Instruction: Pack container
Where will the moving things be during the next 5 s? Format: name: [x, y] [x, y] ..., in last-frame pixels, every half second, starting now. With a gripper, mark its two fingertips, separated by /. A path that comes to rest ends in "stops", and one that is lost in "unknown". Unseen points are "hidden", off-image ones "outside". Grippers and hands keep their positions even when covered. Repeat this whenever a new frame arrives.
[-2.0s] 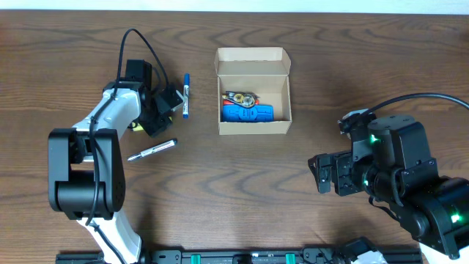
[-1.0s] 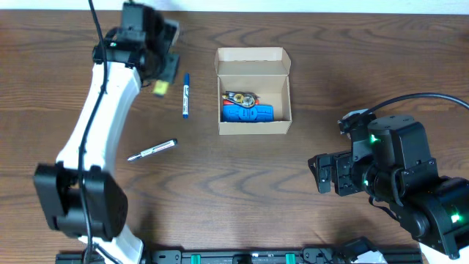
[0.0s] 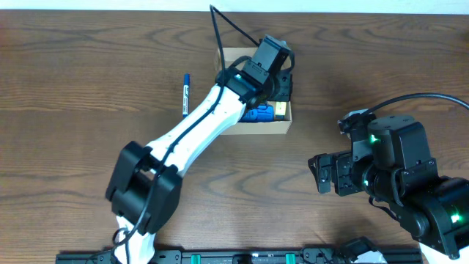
white marker with blue cap: [186, 95] [186, 95] [186, 95] [186, 95] hidden [186, 95] [186, 95] [186, 95] hidden hidden [195, 62]
robot's left gripper: [280, 85]/[285, 85] [282, 84]/[287, 84] [277, 85]/[291, 85] [276, 89]/[289, 89] [199, 82]/[216, 84] [158, 92]/[180, 92] [164, 95]/[190, 98] [171, 98]/[194, 100] [179, 101]/[190, 102] [184, 101]/[185, 101] [177, 79]/[178, 79]

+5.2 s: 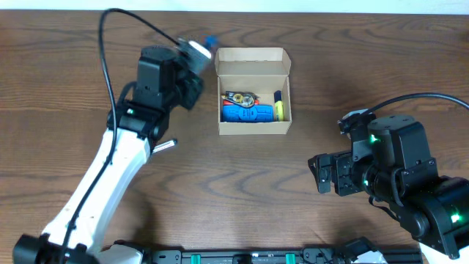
white marker with blue cap: [195, 62] [256, 104] [259, 107] hidden hidden hidden hidden hidden hidden hidden hidden
robot's left gripper: [194, 71]/[196, 72] [247, 105]/[247, 107] [247, 105]/[247, 107] [243, 86]/[247, 107] [187, 112]/[199, 136] [154, 125]/[170, 147] [151, 126]/[167, 143] [155, 134]/[170, 149] [156, 138]/[172, 154] [156, 138]/[171, 154] [163, 145]/[170, 152]

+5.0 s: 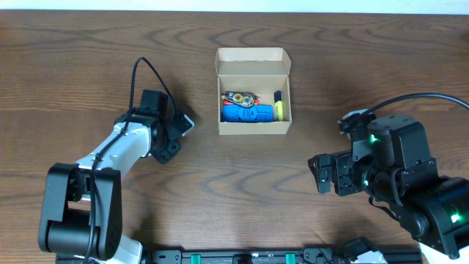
white marker with black cap: [152, 150] [154, 155] hidden hidden hidden hidden [246, 110] stops
robot's left gripper: [163, 145]/[170, 152] [165, 142]/[167, 143] [200, 72]/[201, 73] [258, 89]/[258, 91] [265, 104]/[265, 106] [263, 94]/[265, 110] [217, 74]/[217, 74] [189, 62]/[190, 62] [202, 63]/[203, 62] [207, 69]/[207, 69] [210, 62]/[210, 62]
robot's right gripper: [310, 162]/[353, 154] [310, 163]/[353, 154] [310, 162]/[353, 154] [310, 162]/[353, 154] [310, 163]/[353, 154] [310, 162]/[353, 154] [310, 162]/[353, 154] [307, 149]/[350, 140] [316, 93]/[316, 93] [303, 71]/[303, 71] [287, 73]/[287, 73]

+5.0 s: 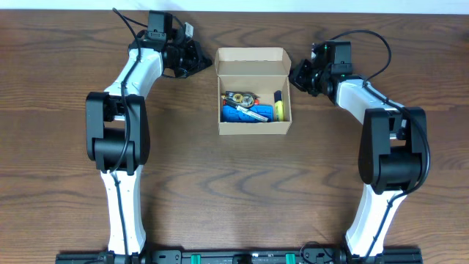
cardboard box with hinged lid: [254, 92] [253, 86] [252, 80] [252, 86] [253, 96] [252, 102] stops
robot's left gripper: [210, 62]/[210, 62] [216, 59]/[216, 59] [215, 54]/[216, 54] [217, 40]/[217, 40] [219, 44]/[219, 43] [205, 74]/[206, 74] [215, 94]/[216, 94] [217, 113]/[217, 114] [215, 114]/[216, 114] [217, 116]/[217, 116] [199, 119]/[199, 119]
robot's right gripper: [287, 74]/[287, 74] [283, 66]/[283, 66] [280, 60]/[280, 60] [282, 50]/[282, 50] [279, 56]/[279, 56] [288, 76]/[288, 76] [279, 104]/[279, 104] [279, 113]/[279, 113] [278, 111]/[278, 111] [281, 105]/[281, 105] [306, 130]/[306, 130]

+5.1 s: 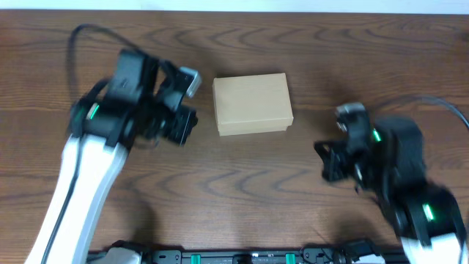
robot's left gripper: [194, 123]/[194, 123] [171, 171]/[191, 183] [163, 171]/[197, 190] [138, 176]/[177, 191] [112, 164]/[154, 168] [131, 160]/[167, 165] [139, 162]/[173, 169] stops
robot's right gripper: [317, 147]/[317, 147] [321, 208]/[351, 196] [317, 217]/[352, 206] [317, 217]/[352, 206] [317, 217]/[352, 206] [317, 217]/[352, 207] [317, 217]/[352, 207] [317, 217]/[352, 207] [304, 194]/[339, 173] [288, 189]/[320, 165] [286, 190]/[316, 166]

